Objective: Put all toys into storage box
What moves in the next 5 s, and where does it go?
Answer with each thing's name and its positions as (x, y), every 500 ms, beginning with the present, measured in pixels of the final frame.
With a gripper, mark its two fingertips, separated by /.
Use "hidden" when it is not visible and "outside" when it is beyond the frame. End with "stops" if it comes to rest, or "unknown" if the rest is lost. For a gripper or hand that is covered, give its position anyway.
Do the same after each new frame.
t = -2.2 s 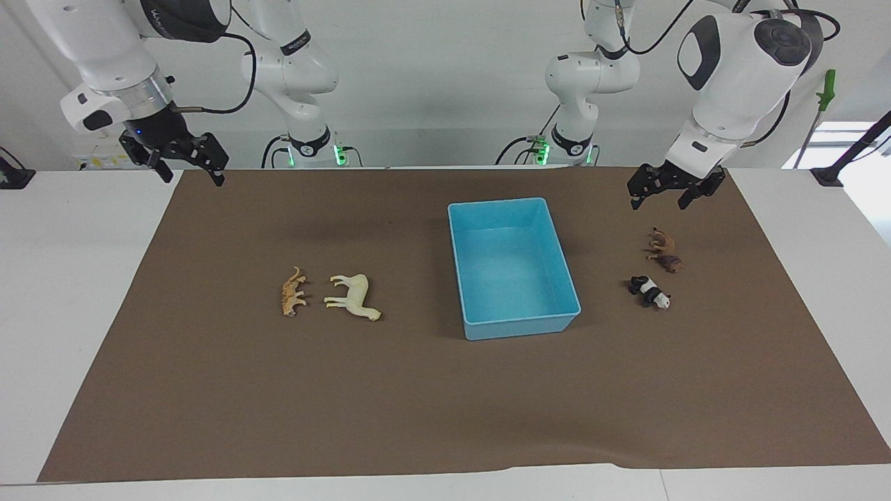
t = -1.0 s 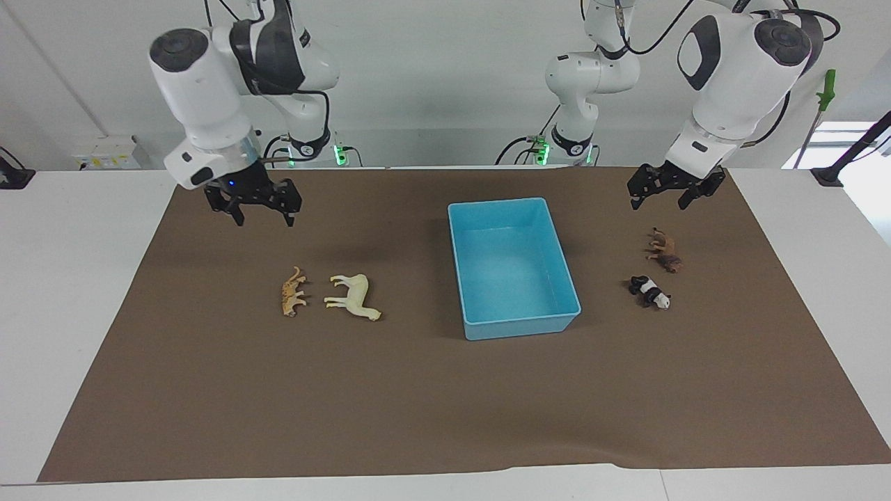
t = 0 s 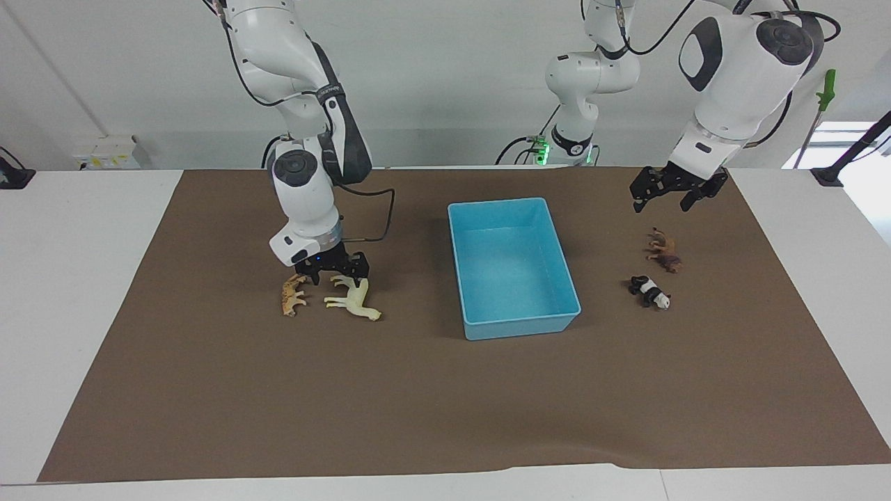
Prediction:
cream toy horse: (354, 296) (354, 297) (352, 301) (378, 287) (473, 258) (508, 261) stops
black and white toy panda: (650, 291) (650, 291) (650, 291) (651, 292) (648, 292) (647, 290) (649, 284) (607, 269) (508, 260) (471, 278) (471, 278)
robot's left gripper: (641, 209)/(684, 207) (649, 256)/(687, 252) (648, 304)/(679, 294) (640, 308)/(670, 297) (633, 305)/(662, 295) (639, 306)/(659, 299) (644, 307)/(660, 301) (607, 287)/(619, 280) (514, 265)/(531, 255) (580, 272)/(611, 257) (673, 274)/(710, 271)
robot's right gripper: (319, 284)/(357, 286) (335, 291)/(372, 294) (346, 296)/(363, 297) (369, 281)/(386, 283) (466, 249)/(485, 251) (504, 256)/(521, 257) (481, 248)/(520, 255) (364, 254)/(411, 263) (264, 288)/(306, 300) (281, 284)/(318, 288) (271, 291)/(309, 291)

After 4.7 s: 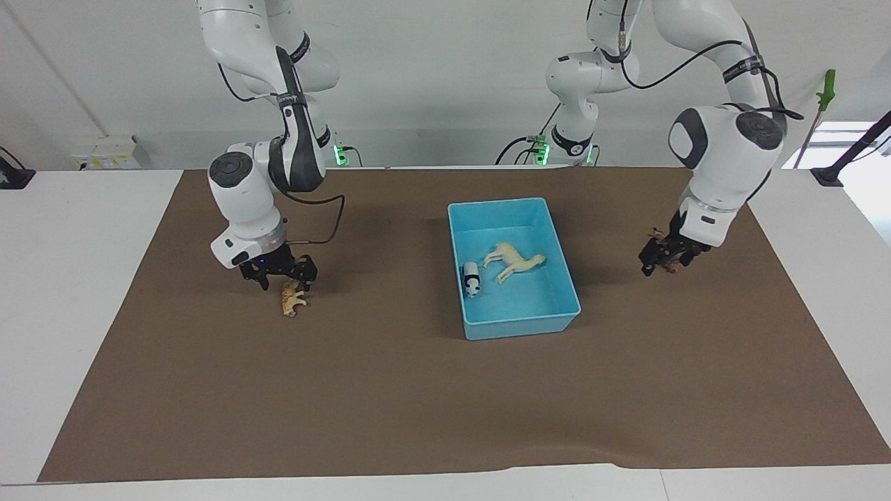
orange toy tiger: (292, 292) (292, 292) (292, 295) (344, 276) (403, 260) (508, 266) (508, 286) stops
brown toy lion: (664, 250) (664, 250) (667, 250) (670, 251) (673, 252) (677, 254) (644, 252) (556, 253) (482, 291) stops
robot's left gripper: (650, 273)/(684, 264) (668, 273)/(704, 271) (662, 270)/(695, 268) (656, 268)/(689, 266) (666, 269)/(680, 268) (671, 274)/(685, 271) (653, 278)/(666, 273) (557, 275)/(568, 268) (537, 270)/(564, 253) (634, 217)/(667, 204) (643, 172)/(685, 165)
robot's right gripper: (268, 289)/(306, 290) (277, 296)/(315, 296) (287, 302)/(307, 302) (296, 298)/(307, 298) (406, 258)/(419, 258) (504, 268)/(515, 269) (478, 256)/(515, 264) (363, 247)/(411, 253) (219, 249)/(270, 251) (175, 199)/(225, 199) (160, 190)/(210, 192)

